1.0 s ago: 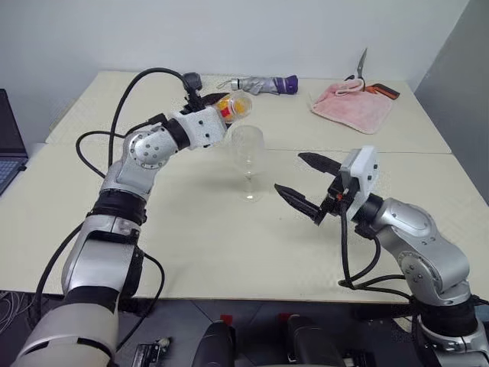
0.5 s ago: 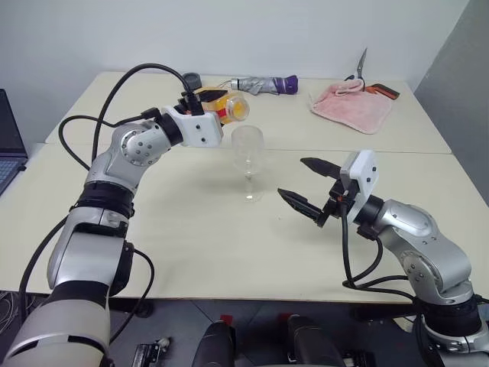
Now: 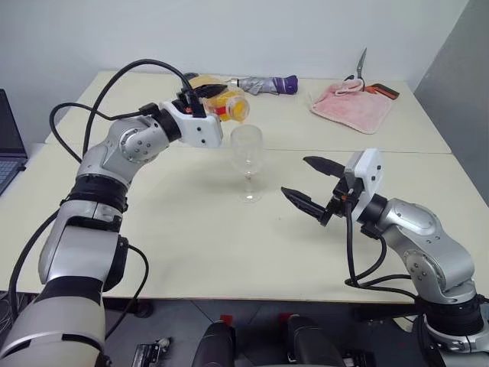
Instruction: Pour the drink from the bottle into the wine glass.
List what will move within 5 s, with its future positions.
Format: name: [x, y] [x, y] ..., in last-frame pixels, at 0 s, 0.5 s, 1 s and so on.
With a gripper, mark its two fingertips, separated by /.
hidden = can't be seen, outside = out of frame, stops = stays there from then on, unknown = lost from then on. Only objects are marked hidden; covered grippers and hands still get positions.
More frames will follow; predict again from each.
clear plastic bottle of orange drink: [213, 98] [212, 96] [213, 95] [213, 93] [213, 93] [214, 89] [215, 87] [215, 85] [216, 83] [217, 84] [219, 87]
left gripper: [228, 86]/[216, 115] [225, 84]/[214, 114] [225, 83]/[213, 112] [225, 82]/[212, 112] [225, 83]/[212, 112] [226, 76]/[213, 107] [227, 74]/[214, 105] [227, 72]/[213, 103] [228, 70]/[214, 101] [229, 70]/[217, 101] [230, 71]/[222, 103]
right gripper: [303, 158]/[280, 187] [301, 158]/[279, 188] [302, 157]/[280, 186] [303, 159]/[281, 190] [302, 160]/[280, 190] [302, 165]/[280, 196] [302, 167]/[281, 197] [300, 169]/[280, 199] stops

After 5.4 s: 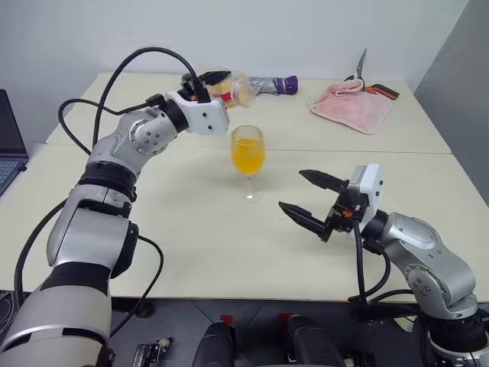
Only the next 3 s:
clear plastic bottle of orange drink: [221, 89] [200, 110] [173, 137] [149, 158] stops
left gripper: [231, 72]/[226, 104] [200, 92]/[208, 116] [162, 124]/[183, 135] [127, 151]/[165, 155] [129, 157]/[169, 163] [130, 174]/[167, 180] [131, 186]/[166, 191]
right gripper: [299, 172]/[278, 202] [286, 174]/[268, 207] [272, 178]/[256, 213] [260, 179]/[246, 217] [260, 183]/[248, 222] [288, 183]/[270, 214] [313, 180]/[288, 202]

